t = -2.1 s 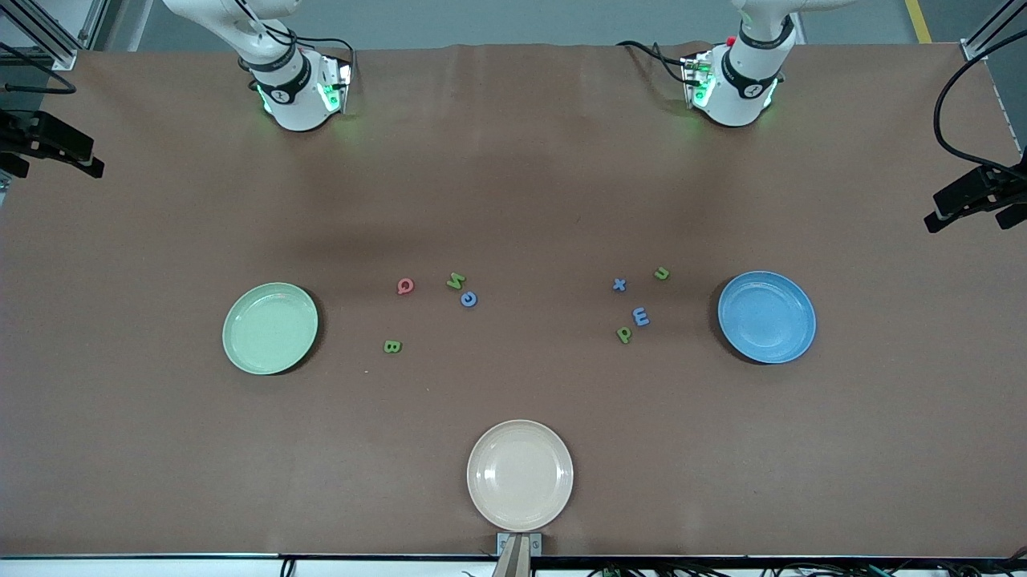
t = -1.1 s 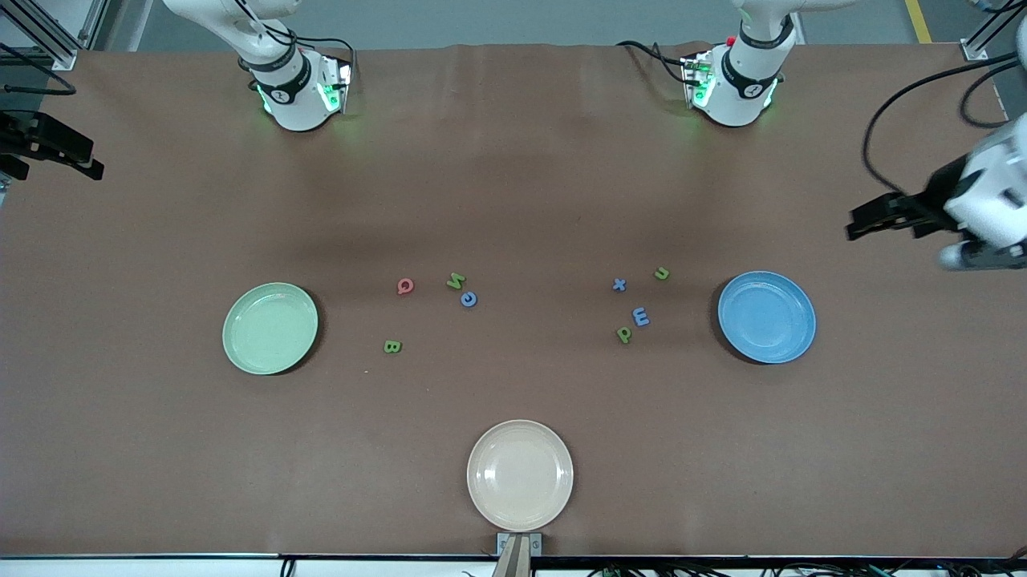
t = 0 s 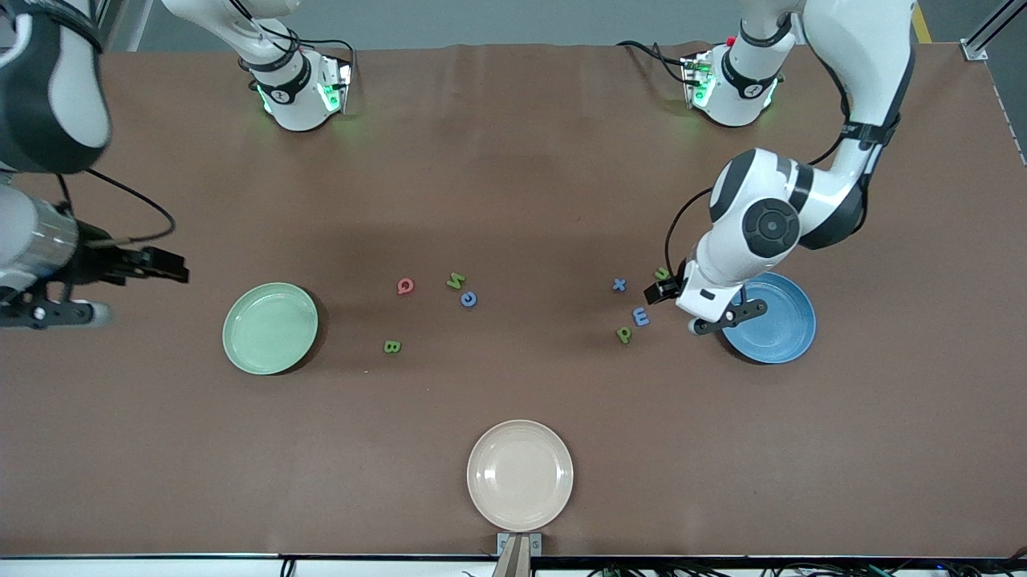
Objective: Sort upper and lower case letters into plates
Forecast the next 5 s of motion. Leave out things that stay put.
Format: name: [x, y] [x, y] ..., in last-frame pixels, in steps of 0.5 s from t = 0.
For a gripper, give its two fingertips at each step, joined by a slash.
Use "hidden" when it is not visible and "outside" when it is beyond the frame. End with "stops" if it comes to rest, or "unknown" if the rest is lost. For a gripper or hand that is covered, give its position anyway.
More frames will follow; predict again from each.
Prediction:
blue letter E: [640, 317] [640, 317] [640, 317] [640, 317] [643, 318] [645, 319] [654, 319] [682, 319] hidden hidden hidden
robot's left gripper: [655, 299]/[697, 285] [642, 312]/[680, 296] [631, 319]/[666, 301] [627, 316]/[661, 300] [629, 317]/[657, 304] [634, 318]/[649, 311] [641, 323]/[651, 318] [687, 316]/[699, 311] [760, 310]/[773, 307] [776, 315]/[789, 314] [778, 321]/[798, 319]
robot's right gripper: [127, 279]/[185, 277] [253, 318]/[303, 327] [329, 332]/[372, 341] [339, 336]/[382, 344] [357, 324]/[398, 336] [357, 315]/[400, 328] [372, 341]/[413, 351] [371, 350]/[409, 359] [374, 349]/[406, 357] [380, 346]/[406, 352] [379, 341]/[394, 345]

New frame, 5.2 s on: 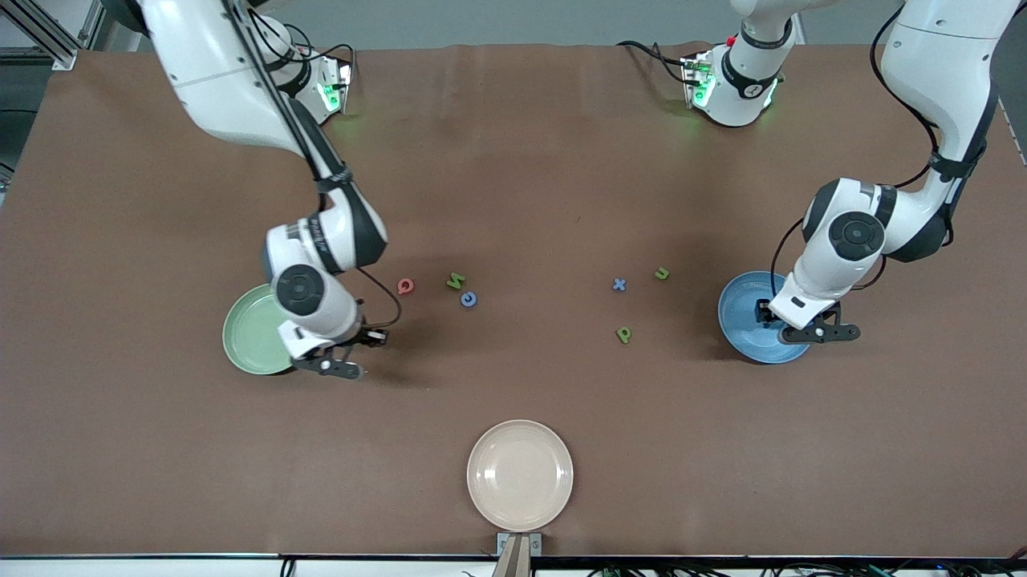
red letter Q: [404, 287] [404, 287] [404, 287] [404, 287] [404, 287] [404, 287] [404, 287] [404, 287] [402, 289] [373, 292] [303, 298]
robot's left gripper: [768, 325]/[799, 324] [715, 332]/[759, 323] [641, 344]/[678, 326] [620, 351]/[652, 328] [613, 348]/[644, 324] [613, 343]/[638, 325] [611, 337]/[631, 322] [613, 336]/[628, 325] [615, 336]/[630, 325] [620, 336]/[629, 329] [635, 337]/[646, 330]
robot's right gripper: [356, 339]/[371, 342] [268, 320]/[284, 321] [276, 310]/[292, 311] [261, 308]/[302, 311] [347, 278]/[387, 290] [395, 262]/[432, 276] [397, 273]/[428, 286] [400, 278]/[422, 287] [398, 283]/[415, 290] [378, 285]/[392, 290] [293, 295]/[309, 298]

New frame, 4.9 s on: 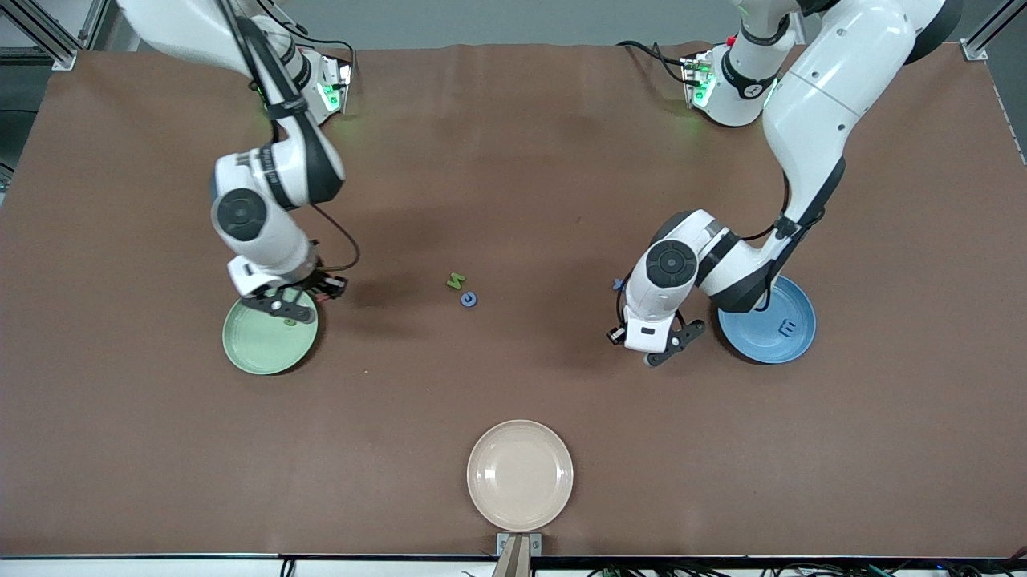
red letter Q: [319, 295] [259, 305] [263, 309] stops
green letter N: [456, 280] [456, 280] [456, 280] [456, 280] [456, 280] [456, 280] [456, 280] [456, 280] [456, 283] [452, 287] [435, 294]
robot's left gripper: [627, 337]/[636, 330] [696, 329]/[708, 324] [768, 315]/[781, 311] [768, 310]/[781, 308] [765, 310]/[778, 308] [739, 312]/[778, 305] [678, 301]/[712, 278] [655, 285]/[682, 257] [654, 287]/[678, 258] [651, 284]/[670, 262] [655, 282]/[668, 266]
robot's right gripper: [314, 291]/[330, 295] [248, 307]/[264, 308] [256, 308]/[272, 309] [249, 309]/[286, 310] [301, 288]/[343, 299] [396, 263]/[435, 276] [432, 258]/[467, 272] [448, 265]/[474, 275] [445, 269]/[470, 279] [448, 273]/[467, 281] [441, 283]/[454, 289]

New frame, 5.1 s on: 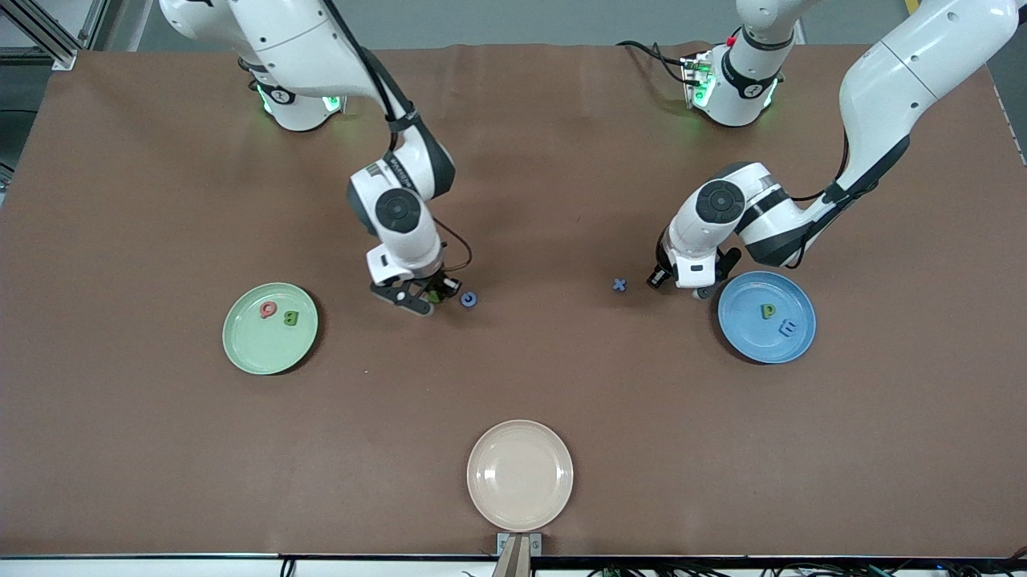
green letter N: [432, 295] [359, 315] [286, 335] [259, 339] stops
robot's left gripper: [655, 282]/[667, 267] [656, 280]/[662, 272] [658, 286]/[664, 278] [692, 300]/[700, 292] [763, 305]/[774, 300] [789, 301]/[801, 297] [786, 301]/[797, 298] [783, 305]/[794, 302] [770, 314]/[803, 305] [719, 318]/[763, 312] [643, 299]/[686, 292]
robot's right gripper: [431, 288]/[444, 294] [355, 312]/[370, 316] [272, 335]/[287, 336] [252, 336]/[268, 337] [243, 335]/[276, 335] [305, 314]/[346, 322] [410, 279]/[447, 295] [448, 275]/[482, 293] [458, 289]/[483, 303] [459, 292]/[480, 304] [460, 297]/[472, 304]

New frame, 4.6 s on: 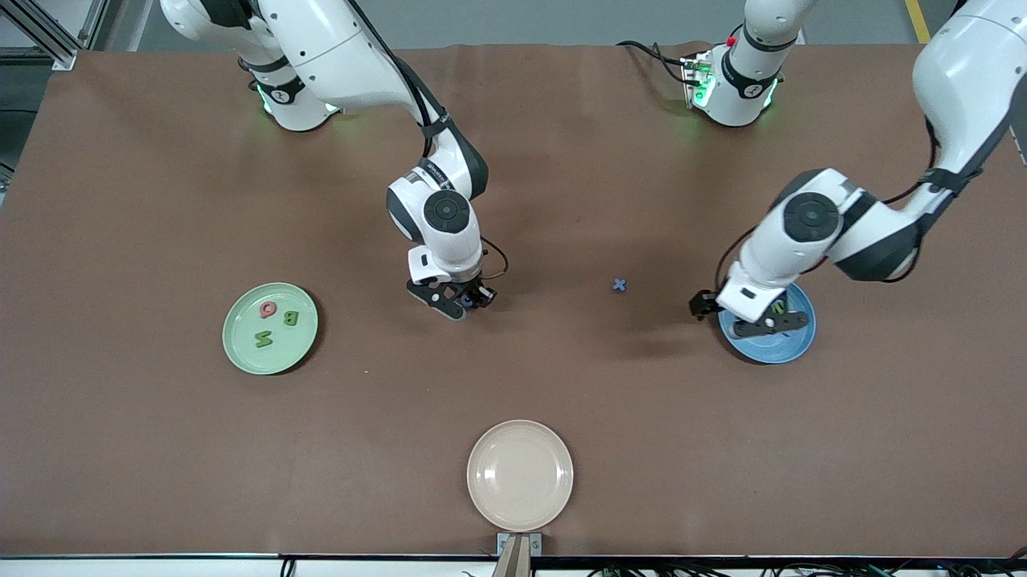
blue letter G: [469, 300] hidden hidden hidden [274, 345] stops
robot's left gripper: [702, 317]/[746, 310] [632, 294]/[675, 287] [611, 288]/[652, 282] [606, 292]/[643, 286] [609, 288]/[635, 284] [611, 286]/[628, 284] [616, 287]/[628, 285] [669, 301]/[682, 299] [743, 311]/[756, 311] [758, 316]/[772, 316] [745, 315]/[762, 315]
robot's right gripper: [461, 293]/[478, 304] [453, 298]/[465, 306] [388, 313]/[402, 319] [304, 335]/[319, 338] [263, 346]/[278, 347] [273, 343]/[288, 343] [254, 340]/[296, 342] [203, 315]/[253, 314] [109, 293]/[166, 291] [84, 288]/[143, 287] [81, 289]/[141, 287]

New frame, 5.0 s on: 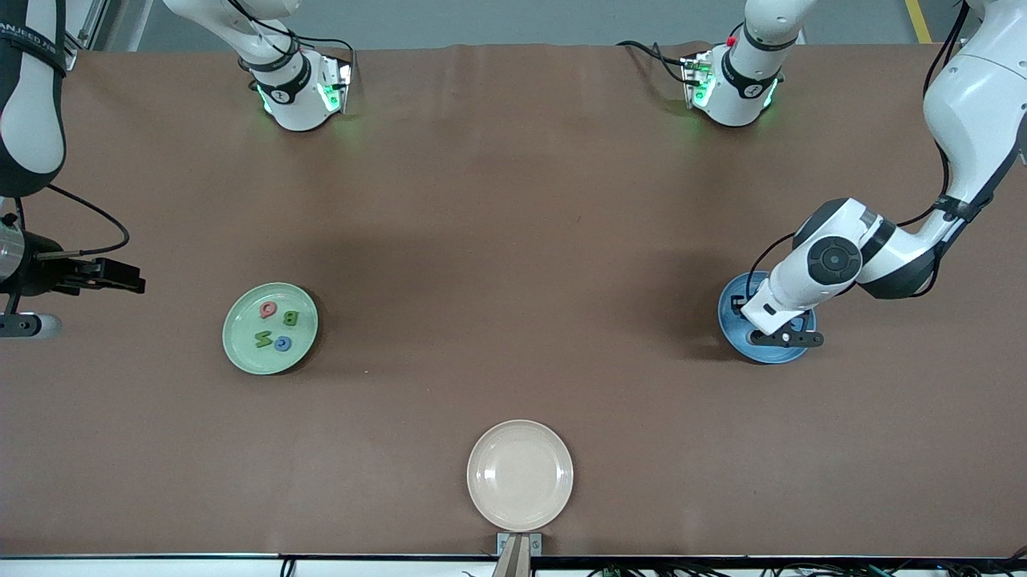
robot's left gripper: [745, 315]/[763, 315] [740, 318]/[783, 319] [748, 323]/[791, 323] [740, 308]/[784, 311] [731, 294]/[775, 297] [737, 286]/[782, 289] [796, 260]/[847, 259] [848, 228]/[908, 228] [899, 210]/[964, 206] [925, 216]/[994, 212] [926, 223]/[995, 219]
robot's right gripper: [82, 289]/[141, 287] [80, 278]/[140, 276] [78, 278]/[138, 276] [77, 278]/[137, 276] [59, 254]/[122, 251] [56, 225]/[119, 223] [51, 206]/[115, 203] [42, 200]/[107, 197] [31, 195]/[98, 192] [33, 184]/[100, 181] [33, 178]/[99, 175]

